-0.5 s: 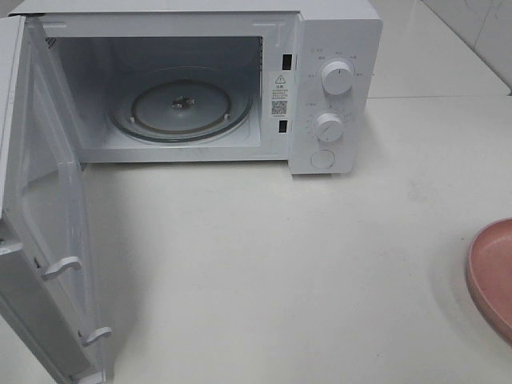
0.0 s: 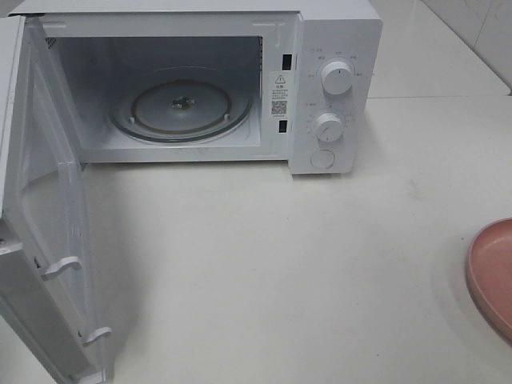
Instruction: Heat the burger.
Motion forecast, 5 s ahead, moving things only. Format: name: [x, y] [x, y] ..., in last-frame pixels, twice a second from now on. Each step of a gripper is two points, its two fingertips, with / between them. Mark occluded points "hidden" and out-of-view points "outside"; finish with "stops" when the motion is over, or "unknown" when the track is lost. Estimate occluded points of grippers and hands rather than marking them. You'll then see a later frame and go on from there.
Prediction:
white microwave door: [46, 206] [54, 202] [61, 198] [92, 181] [144, 144] [152, 121] [160, 99] stops
black robot gripper: outside outside outside [34, 133]/[37, 176] [118, 106]/[124, 151] [187, 82]/[203, 119] [257, 58]/[282, 86] [257, 83]/[285, 103] [260, 128]/[273, 157] [174, 140]/[178, 188] [86, 128]/[93, 188]

